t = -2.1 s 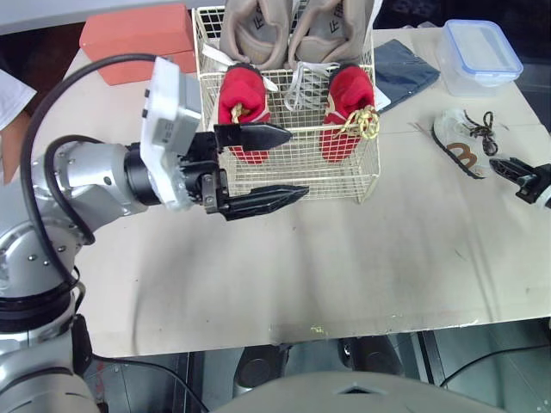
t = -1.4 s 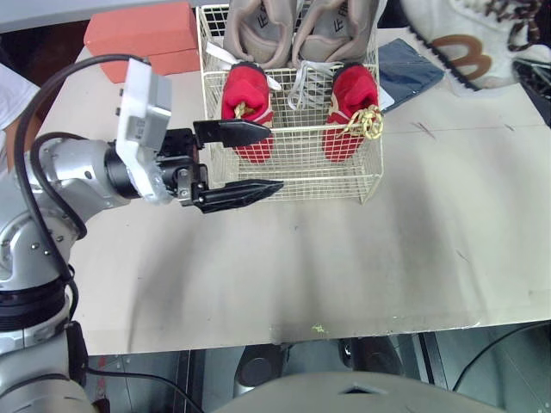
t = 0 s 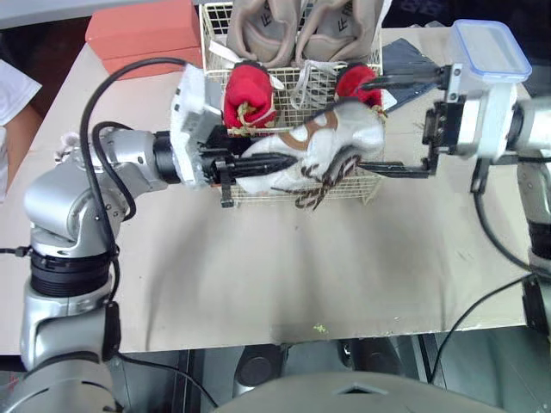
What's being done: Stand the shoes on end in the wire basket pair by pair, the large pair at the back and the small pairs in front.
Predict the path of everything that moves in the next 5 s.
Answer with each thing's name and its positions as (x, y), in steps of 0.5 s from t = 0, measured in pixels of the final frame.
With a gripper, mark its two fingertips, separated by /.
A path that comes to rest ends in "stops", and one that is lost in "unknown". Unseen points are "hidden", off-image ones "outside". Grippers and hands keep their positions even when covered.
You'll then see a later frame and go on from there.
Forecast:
small white sneaker with brown trim: (312, 150) (313, 96) (316, 91) (341, 103) (351, 108) (353, 102) (355, 91) (357, 82) (353, 82) (352, 86) (351, 95)
left gripper: (284, 142)/(298, 160) (280, 97)/(299, 115) (281, 91)/(307, 129) (278, 115)/(299, 162) (280, 125)/(299, 177) (286, 122)/(306, 174) (295, 115)/(316, 166) (303, 110)/(324, 156) (310, 113)/(324, 135) (315, 121)/(325, 132) (314, 127)/(323, 139)
right gripper: (360, 85)/(356, 165) (362, 59)/(346, 83) (365, 62)/(353, 77) (381, 72)/(372, 85) (388, 78)/(379, 93) (392, 73)/(380, 91) (396, 62)/(382, 85) (399, 52)/(383, 79) (394, 47)/(380, 77) (382, 64)/(372, 82) (379, 84)/(371, 94)

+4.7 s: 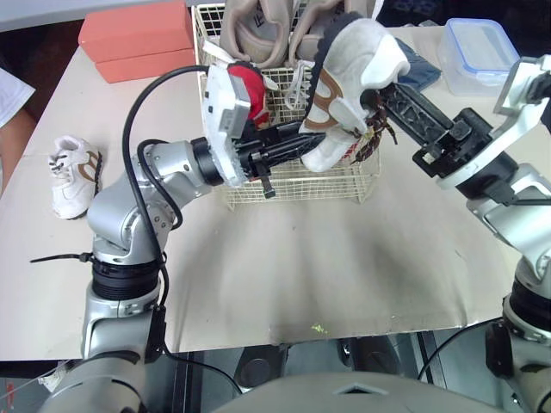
small white sneaker with brown trim: (352, 89) (350, 99) (373, 105) (365, 121) (357, 138) (354, 145) stops
small white sneaker with brown trim: (77, 176) (77, 176) hidden hidden hidden hidden hidden (77, 176) (77, 176) (63, 177) (26, 47)
left gripper: (317, 125)/(326, 136) (313, 129)/(321, 140) (283, 106)/(306, 155) (280, 116)/(301, 165) (276, 126)/(296, 175) (224, 135)/(249, 173) (140, 144)/(173, 163) (55, 152)/(97, 152) (66, 169)/(73, 171) (60, 181)/(67, 181) (12, 47)/(23, 52)
right gripper: (375, 77)/(368, 87) (381, 89)/(373, 98) (402, 95)/(393, 104) (387, 116)/(379, 125) (373, 138)/(365, 146) (364, 124)/(352, 150) (358, 87)/(341, 141) (353, 51)/(330, 132) (346, 46)/(325, 128) (341, 52)/(321, 135) (338, 53)/(319, 127)

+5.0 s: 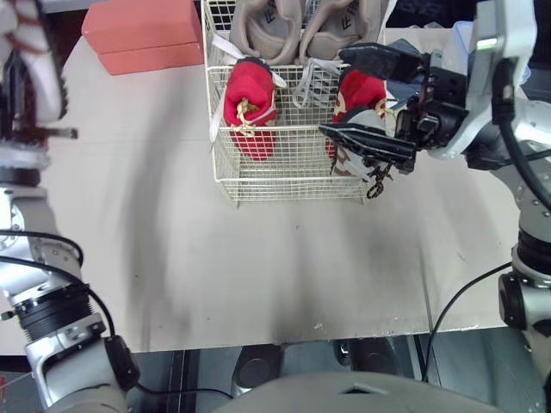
small white sneaker with brown trim: (26, 47) (115, 55) (204, 62) (293, 69) (282, 97) (278, 119) (299, 121) (314, 124) (311, 129) (279, 92) (256, 104)
left gripper: (12, 47)/(23, 52) (93, 56)/(112, 75) (173, 65)/(201, 98) (254, 73)/(290, 121) (242, 73)/(260, 118) (235, 76)/(237, 119) (249, 95)/(250, 136) (262, 114)/(262, 150) (273, 131)/(274, 150) (247, 97)/(253, 106) (224, 117)/(238, 124)
right gripper: (338, 53)/(319, 127) (338, 42)/(317, 95) (337, 30)/(315, 63) (336, 19)/(313, 31) (319, 50)/(299, 69) (310, 76)/(293, 100) (334, 80)/(318, 103) (352, 83)/(337, 106) (347, 83)/(331, 109) (361, 77)/(361, 118) (394, 93)/(394, 145)

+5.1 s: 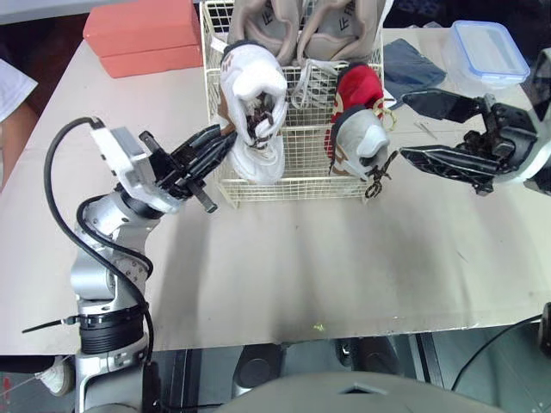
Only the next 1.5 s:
small white sneaker with brown trim: (253, 110) (244, 110) (263, 132) (269, 147)
left gripper: (221, 125)/(237, 132) (216, 126)/(230, 134) (236, 148)/(250, 155) (243, 155)/(266, 186)
right gripper: (401, 98)/(399, 151) (408, 57)/(393, 135) (405, 59)/(393, 138) (405, 62)/(394, 141)

